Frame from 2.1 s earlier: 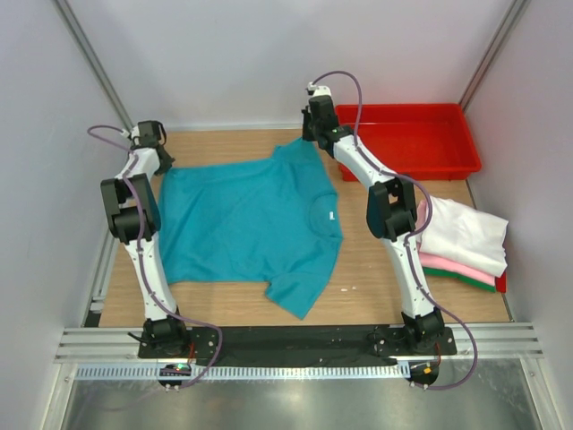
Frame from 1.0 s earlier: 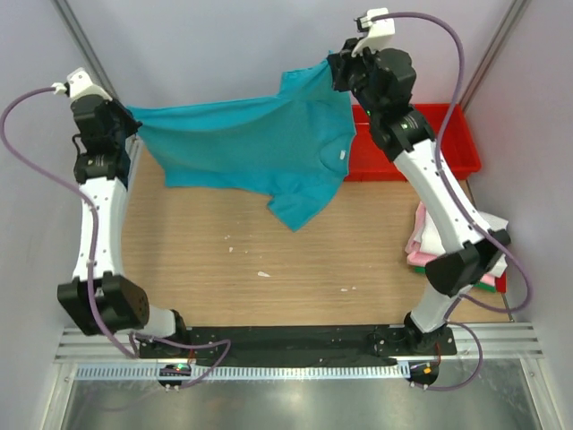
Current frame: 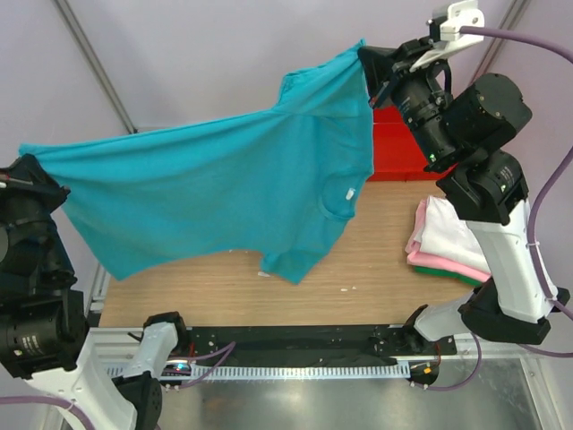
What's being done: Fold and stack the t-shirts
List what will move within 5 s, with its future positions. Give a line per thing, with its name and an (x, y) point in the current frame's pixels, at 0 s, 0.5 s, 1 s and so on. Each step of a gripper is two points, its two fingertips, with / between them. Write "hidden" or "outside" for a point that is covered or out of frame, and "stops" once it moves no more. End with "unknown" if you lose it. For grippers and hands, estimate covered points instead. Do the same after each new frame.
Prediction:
teal t-shirt: (235, 181) (240, 197) (245, 213) (246, 216) (246, 214) (246, 216) (246, 218) (246, 227) stops
robot's left gripper: (28, 150)/(28, 150) (108, 163)/(108, 163) (140, 172)/(141, 172) (145, 162)/(145, 162) (149, 165)/(149, 165) (152, 174)/(152, 174) (148, 175)/(148, 174) (151, 189)/(151, 189) (153, 198)/(153, 197) (153, 201)/(153, 201) (154, 204)/(154, 204)
robot's right gripper: (363, 46)/(364, 46) (327, 84)/(327, 84) (302, 120)/(302, 120) (301, 128)/(301, 128) (294, 113)/(294, 113) (300, 131)/(300, 131) (306, 125)/(306, 125) (312, 154)/(312, 154) (314, 172)/(314, 172) (314, 185)/(314, 184) (313, 192)/(313, 192)

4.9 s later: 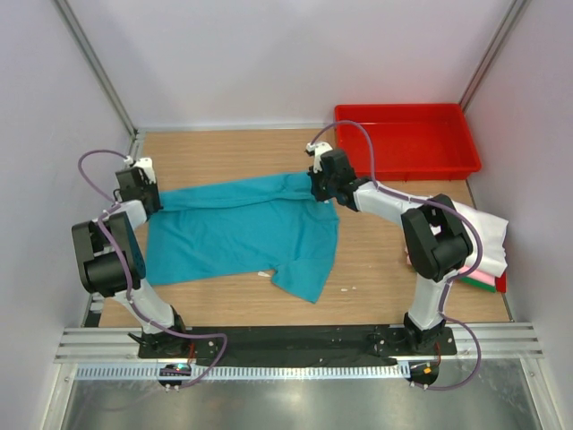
robot's left gripper: (154, 203)/(154, 203) (155, 208)/(155, 208) (150, 202)/(150, 202) (149, 207)/(153, 207) (125, 194)/(157, 188) (149, 204)/(171, 185) (151, 208)/(165, 191) (154, 204)/(167, 187) (169, 206)/(180, 190) (161, 215)/(177, 193) (153, 229)/(171, 205)
robot's right gripper: (313, 191)/(313, 191) (315, 198)/(315, 198) (315, 193)/(315, 193) (314, 202)/(314, 202) (301, 203)/(325, 193) (292, 194)/(316, 194) (289, 196)/(311, 197) (290, 200)/(312, 201) stops

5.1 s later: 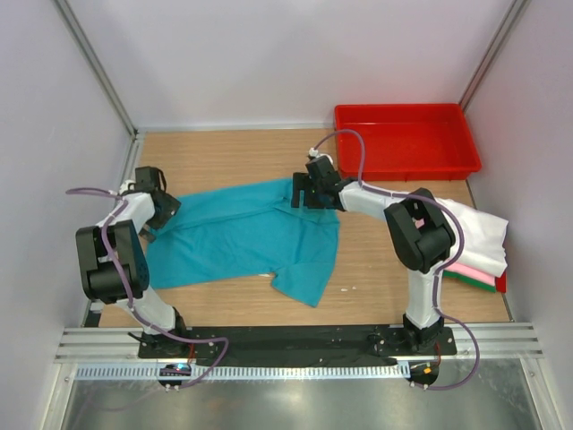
robot's left gripper: (154, 237)/(172, 214) (147, 232)/(166, 209) (175, 192)/(200, 174) (208, 197)/(230, 181) (214, 197)/(236, 183) (214, 198)/(237, 185) (224, 197)/(246, 184) (224, 197)/(247, 182) (197, 203)/(219, 185) (170, 202)/(190, 183) (162, 200)/(182, 182)
robot's right gripper: (293, 204)/(316, 204) (294, 202)/(319, 202) (279, 183)/(301, 183) (287, 194)/(288, 194) (289, 198)/(289, 197) (275, 213)/(291, 195) (283, 203)/(307, 190) (298, 218)/(314, 215) (296, 209)/(313, 206) (281, 182)/(298, 181) (294, 196)/(310, 195)

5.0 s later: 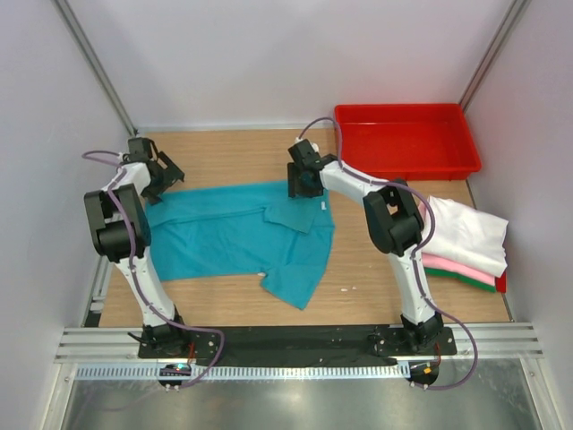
teal t-shirt: (243, 235) (240, 220) stops
robot's left gripper: (162, 199)/(181, 181) (164, 184)/(183, 167) (157, 160)/(178, 143) (150, 225)/(171, 201) (136, 267)/(148, 240) (134, 270)/(143, 246) (137, 267)/(143, 249) (139, 258)/(139, 257) stops
robot's right gripper: (294, 196)/(311, 195) (294, 179)/(310, 179) (282, 151)/(309, 151) (315, 194)/(346, 197) (319, 230)/(348, 236) (306, 224)/(333, 238) (304, 232)/(330, 248) (297, 242)/(323, 259) (283, 265)/(308, 276) (288, 280)/(306, 291) (293, 283)/(304, 292)

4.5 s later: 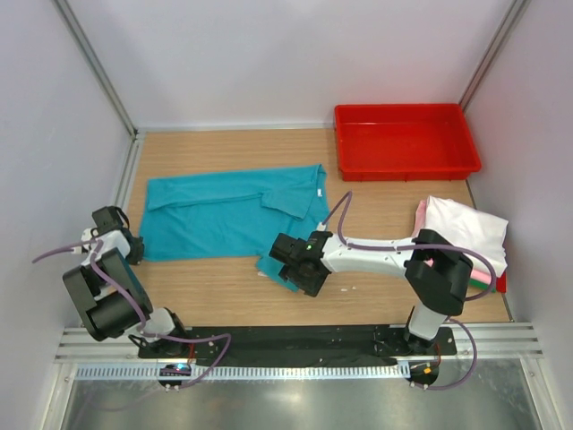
teal t-shirt: (240, 219) (240, 219) (239, 219) (235, 212) (233, 205) (232, 201) (232, 199) (232, 199) stops
robot's left gripper: (140, 257)/(140, 257) (140, 258)/(140, 258) (141, 258)/(141, 258) (133, 245)/(134, 245) (132, 229)/(132, 229) (135, 218)/(135, 218) (136, 215)/(136, 214) (139, 210)/(139, 210) (140, 206)/(140, 206) (140, 205)/(140, 204) (135, 209)/(144, 190)
robot's right gripper: (288, 280)/(306, 291) (293, 283)/(304, 292) (297, 287)/(297, 287) (305, 232)/(305, 232) (307, 192)/(307, 192) (306, 178)/(306, 178) (309, 176)/(309, 177) (309, 178)/(309, 178) (309, 178)/(309, 178) (309, 174)/(309, 174) (302, 166)/(311, 171)

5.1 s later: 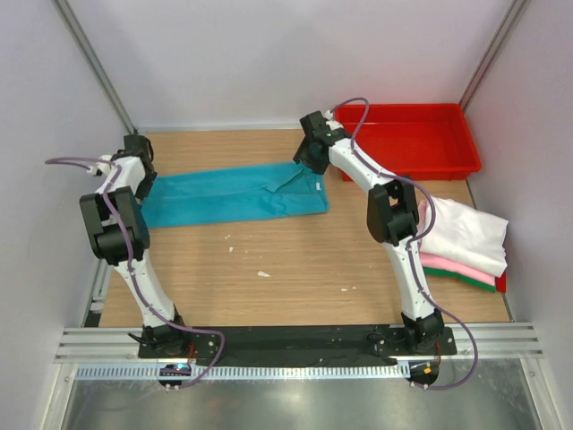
teal t-shirt: (234, 194) (234, 194) (234, 194) (234, 194) (234, 194) (236, 194) (236, 193) (236, 193) (234, 199) (229, 216) (242, 233)
robot's left gripper: (134, 210)/(145, 188) (136, 207)/(150, 180) (154, 217)/(172, 192) (154, 213)/(173, 189) (154, 213)/(175, 190) (156, 213)/(177, 190) (165, 201)/(189, 182) (175, 180)/(199, 166) (179, 195)/(203, 182) (179, 237)/(202, 219) (214, 269)/(237, 248)
robot's right gripper: (299, 163)/(314, 171) (285, 166)/(309, 176) (302, 184)/(302, 184) (296, 188)/(296, 188) (288, 186)/(289, 186) (268, 178)/(294, 183) (273, 145)/(302, 149) (277, 174)/(305, 176) (280, 187)/(307, 189) (270, 178)/(296, 178) (256, 171)/(281, 169)

